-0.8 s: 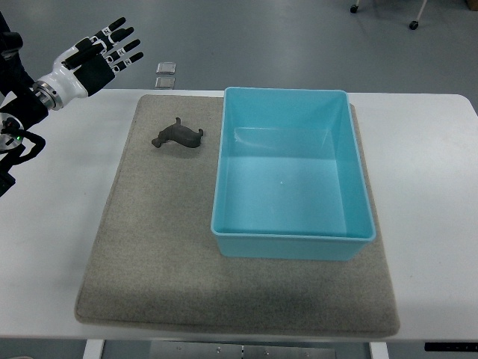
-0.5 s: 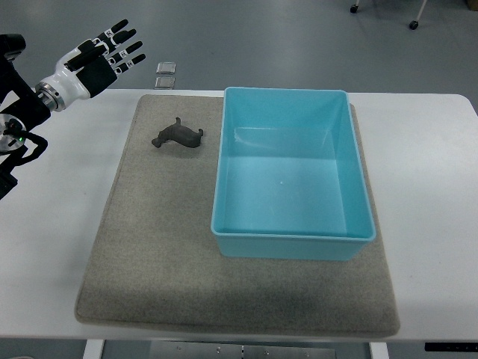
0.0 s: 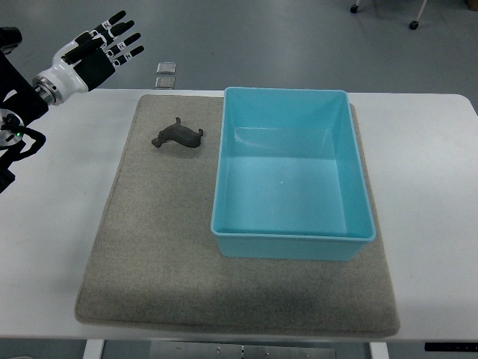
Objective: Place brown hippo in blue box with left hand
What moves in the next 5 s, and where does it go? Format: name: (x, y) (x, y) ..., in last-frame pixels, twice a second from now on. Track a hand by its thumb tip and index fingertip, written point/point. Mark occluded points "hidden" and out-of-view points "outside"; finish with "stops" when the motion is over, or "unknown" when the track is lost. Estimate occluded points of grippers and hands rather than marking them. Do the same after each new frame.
brown toy hippo: (179, 135) (179, 135) (179, 135) (179, 135) (179, 135) (179, 135) (179, 135) (179, 135) (178, 131) (172, 121) (166, 91)
black and white robot hand: (133, 22)/(125, 13) (148, 60)/(145, 35) (162, 97)/(165, 57) (163, 121)/(173, 74) (155, 135)/(175, 85) (169, 145)/(192, 97) (173, 148)/(195, 107) (177, 148)/(195, 122) (177, 141)/(191, 124) (170, 131)/(184, 115) (164, 102)/(180, 85)

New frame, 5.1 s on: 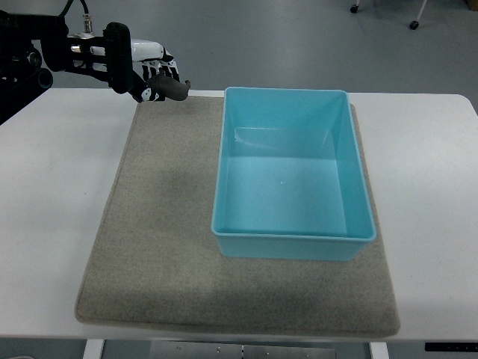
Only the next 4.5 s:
brown toy hippo: (165, 87) (223, 82) (265, 131) (278, 157) (278, 166) stops
black and white robot hand: (164, 98)/(179, 81) (219, 94)/(240, 78) (259, 141)/(281, 126) (271, 160)/(308, 125) (271, 132)/(304, 75) (247, 62)/(250, 12) (199, 35)/(191, 12) (169, 38)/(166, 27) (136, 42)/(144, 32) (119, 54)/(128, 45)

